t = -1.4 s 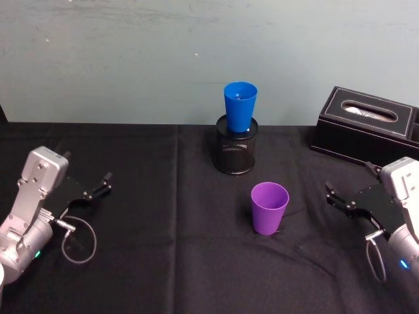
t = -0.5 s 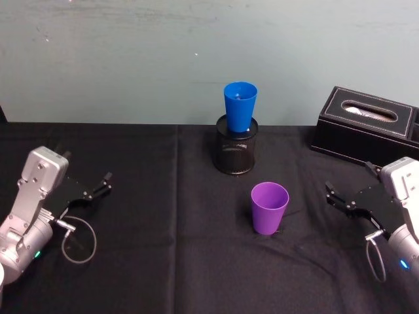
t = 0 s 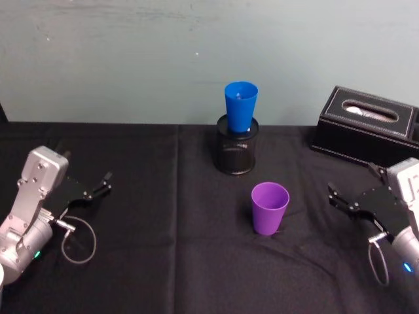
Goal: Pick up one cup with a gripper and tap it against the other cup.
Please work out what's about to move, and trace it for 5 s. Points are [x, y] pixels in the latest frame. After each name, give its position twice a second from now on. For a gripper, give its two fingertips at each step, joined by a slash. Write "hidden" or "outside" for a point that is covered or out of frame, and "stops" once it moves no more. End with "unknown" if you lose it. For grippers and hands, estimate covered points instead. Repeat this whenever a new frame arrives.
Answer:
robot's right gripper: [331, 188]/[369, 169] [332, 202]/[370, 183] [309, 220]/[345, 199] [283, 228]/[317, 206] [268, 227]/[301, 204] [260, 221]/[292, 200] [255, 214]/[287, 194] [250, 212]/[281, 192] [249, 211]/[280, 191] [252, 209]/[276, 193] [253, 208]/[276, 193]

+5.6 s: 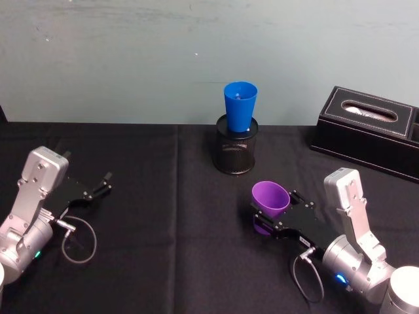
purple plastic cup: [270, 207] [271, 201] [279, 185] [285, 167] [276, 151] [265, 137] [261, 125] [261, 123] [261, 120] [259, 118] [256, 114]
robot's right gripper: [253, 208]/[276, 193] [254, 203]/[278, 187] [265, 183]/[290, 167] [268, 166]/[294, 153] [258, 150]/[283, 137] [249, 136]/[273, 122] [244, 125]/[268, 111] [244, 126]/[268, 112] [244, 120]/[268, 107] [242, 117]/[265, 103] [239, 113]/[263, 100]

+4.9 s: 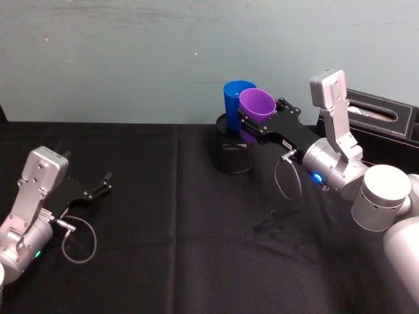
purple plastic cup: [256, 115] [256, 112] [256, 118] [262, 124] [267, 133] [269, 138] [269, 140] stops
robot's right gripper: [239, 114]/[263, 101] [240, 111]/[263, 98] [240, 117]/[263, 104] [246, 123]/[269, 109] [249, 132]/[273, 118] [254, 144]/[277, 129] stops

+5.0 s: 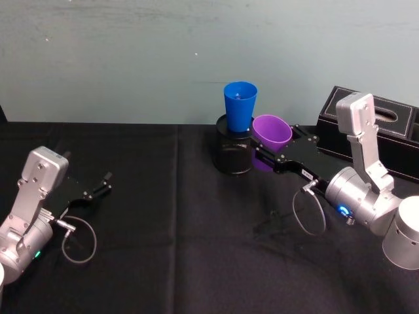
purple plastic cup: [270, 143] [270, 143] [270, 143] [270, 143] [270, 143] [270, 143] [270, 143] [271, 143] [276, 155] [283, 175] [276, 187]
robot's right gripper: [253, 142]/[277, 128] [253, 142]/[277, 128] [253, 142]/[277, 128] [253, 142]/[277, 128] [253, 142]/[277, 128] [253, 142]/[277, 128] [253, 142]/[277, 128] [253, 141]/[277, 127] [259, 155]/[283, 140] [266, 174]/[290, 160] [258, 187]/[281, 172]

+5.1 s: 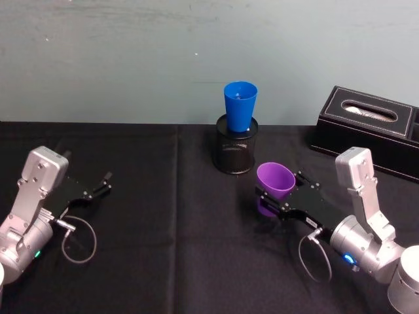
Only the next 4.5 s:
purple plastic cup: [274, 189] [270, 202] stops
robot's right gripper: [258, 190]/[281, 175] [254, 203]/[277, 187] [254, 205]/[276, 190] [251, 208]/[280, 187] [252, 205]/[282, 184] [252, 192]/[283, 171] [263, 181]/[296, 163] [298, 167]/[334, 154] [304, 175]/[340, 164] [302, 179]/[337, 169]

